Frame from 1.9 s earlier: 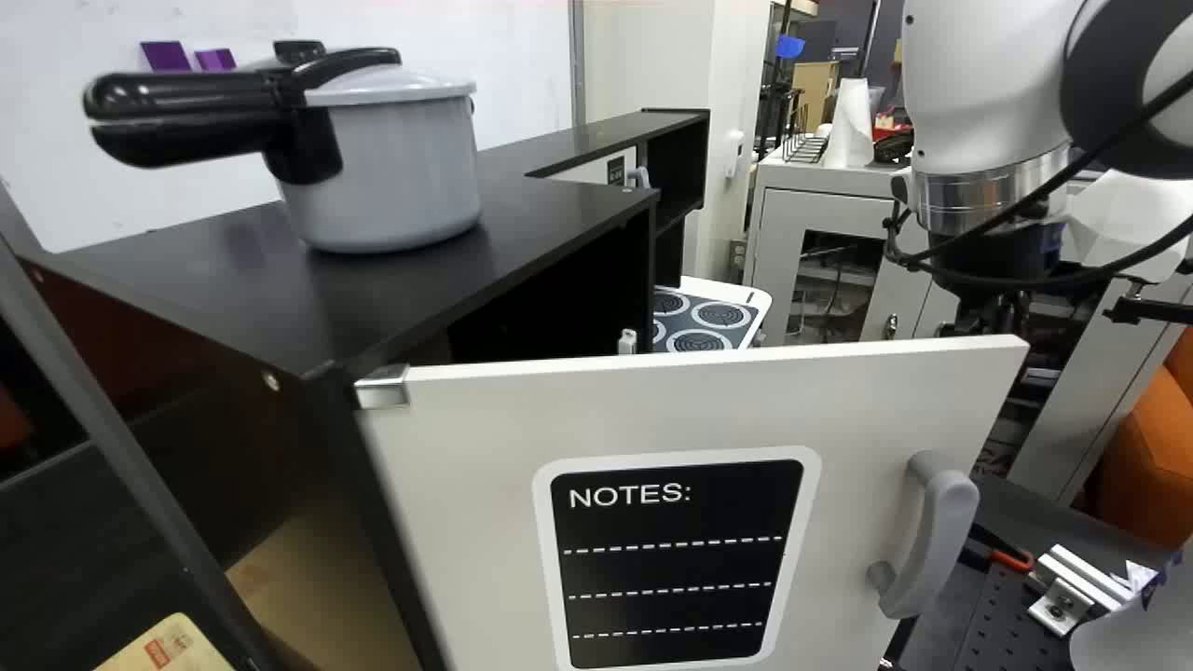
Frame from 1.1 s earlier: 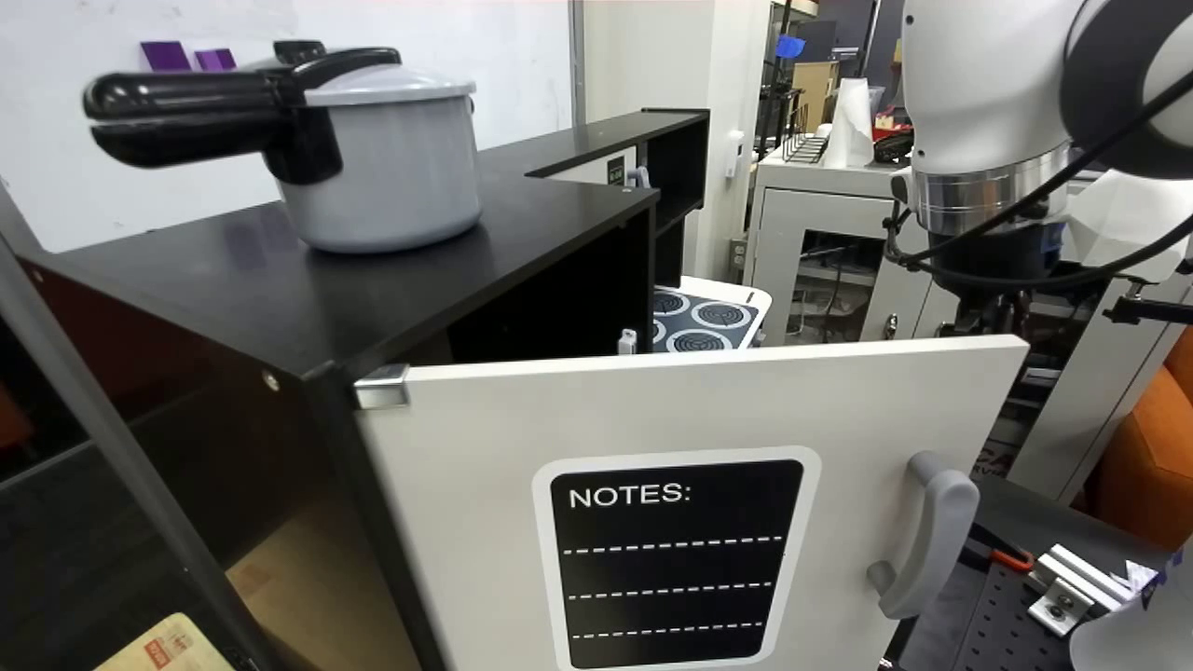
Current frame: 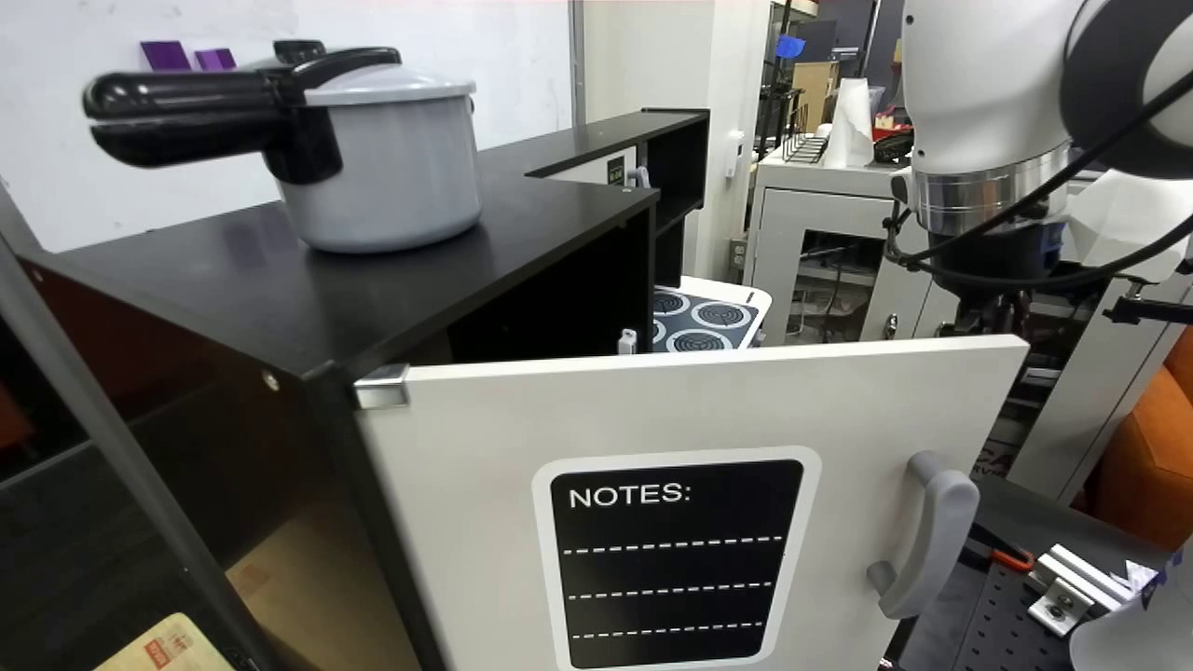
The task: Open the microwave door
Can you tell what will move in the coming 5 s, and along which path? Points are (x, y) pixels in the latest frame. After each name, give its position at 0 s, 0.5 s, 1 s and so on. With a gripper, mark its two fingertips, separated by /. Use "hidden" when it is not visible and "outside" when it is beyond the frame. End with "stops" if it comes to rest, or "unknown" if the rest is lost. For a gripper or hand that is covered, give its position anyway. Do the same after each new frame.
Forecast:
gripper: (1002, 352)/(976, 411) (1002, 352)/(976, 411) (1002, 352)/(976, 411) (967, 337)/(940, 394) (863, 329)/(834, 379) (803, 316)/(766, 357) (801, 318)/(764, 359) (760, 321)/(714, 352) (748, 281)/(697, 300) (733, 268)/(685, 286) (735, 274)/(687, 293)

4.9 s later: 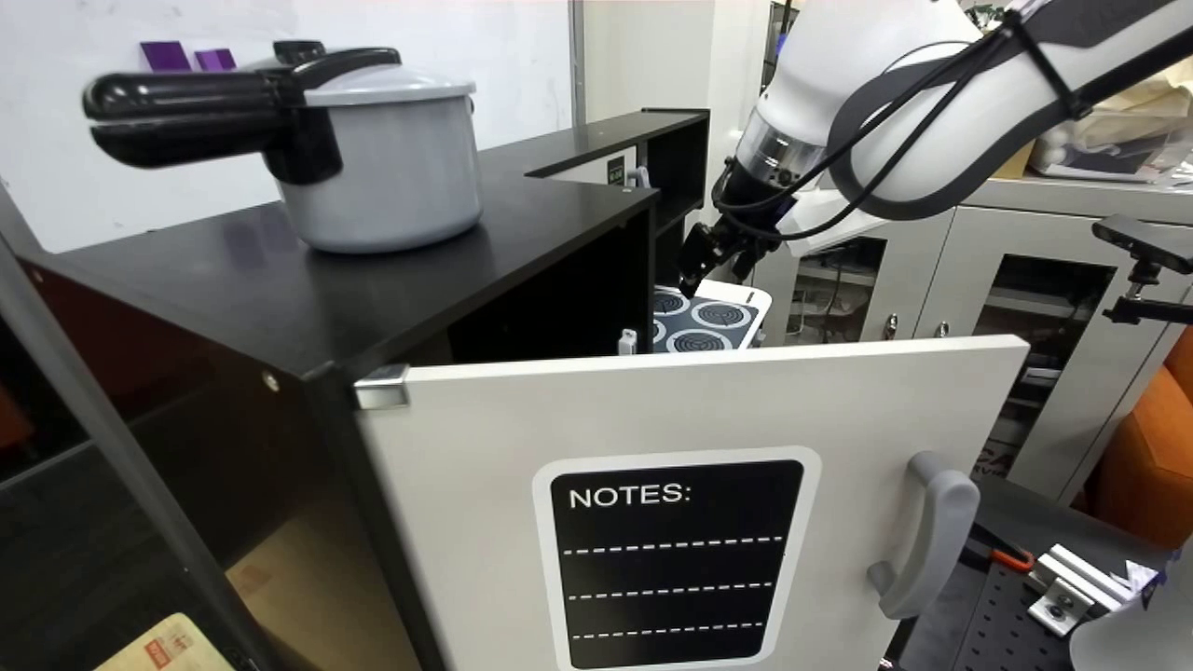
gripper: (735, 274)/(687, 293) (726, 266)/(680, 286) (722, 215)/(676, 234) (714, 217)/(668, 234) (714, 216)/(667, 232) (712, 216)/(665, 232) (706, 187)/(657, 203) (689, 198)/(640, 214) stops

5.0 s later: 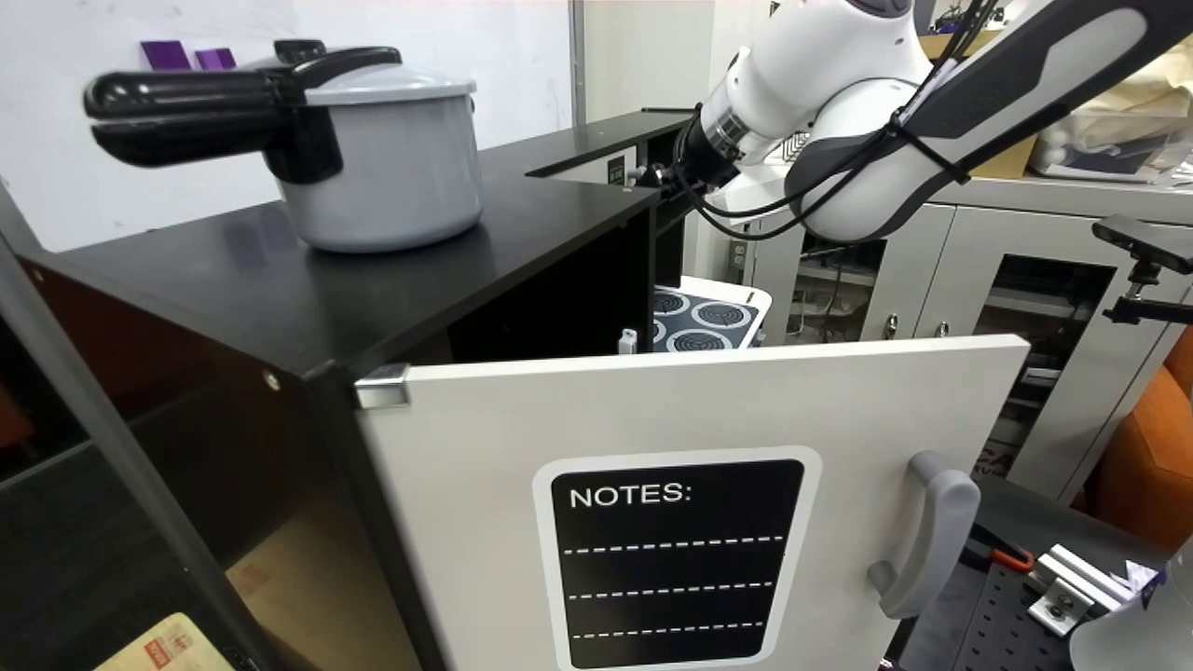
grey microwave door with keypad: (585, 222) (585, 222) (585, 222) (585, 222) (585, 222) (585, 222) (585, 222) (585, 222) (585, 222) (590, 222) (610, 227)
gripper: (685, 197)/(639, 211) (669, 204)/(648, 210) (663, 206)/(657, 208) (673, 204)/(645, 213) (675, 175)/(625, 189) (676, 175)/(626, 190) (671, 184)/(628, 197) (651, 192)/(634, 198) (645, 194)/(634, 197) (651, 196)/(640, 199) (688, 206)/(677, 209)

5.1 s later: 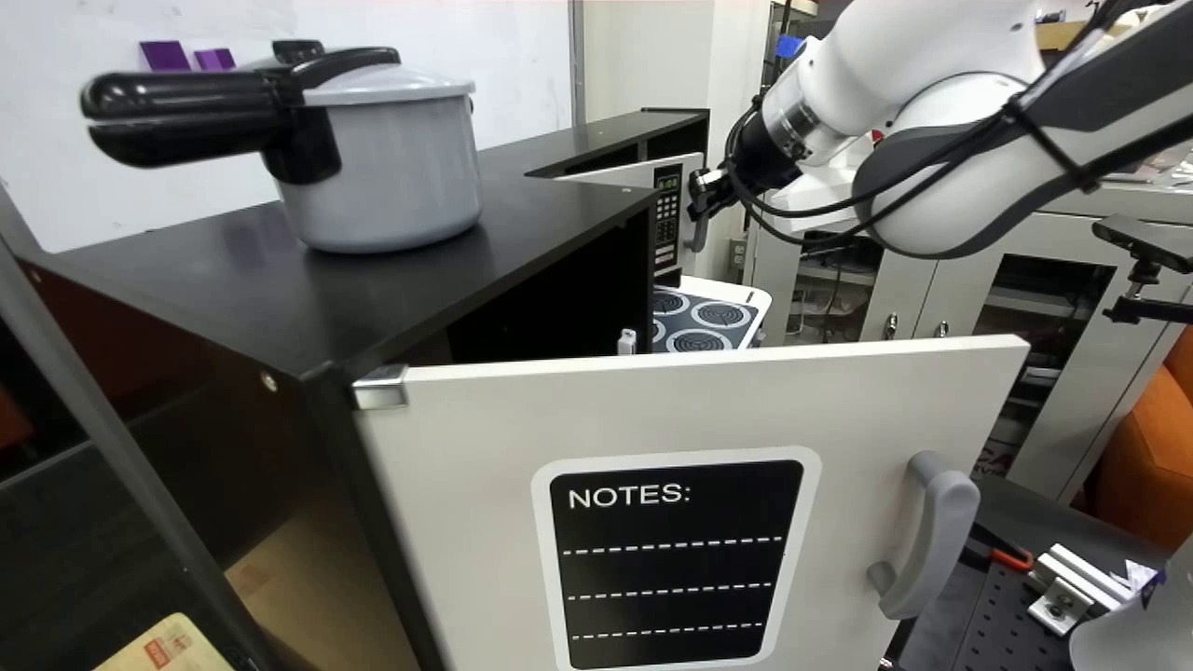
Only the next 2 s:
grey microwave door with keypad: (617, 229) (636, 236) (647, 240) stops
gripper: (704, 211)/(693, 214) (741, 226)/(729, 229) (753, 233)/(742, 237) (814, 170)/(785, 179) (863, 166)/(826, 178)

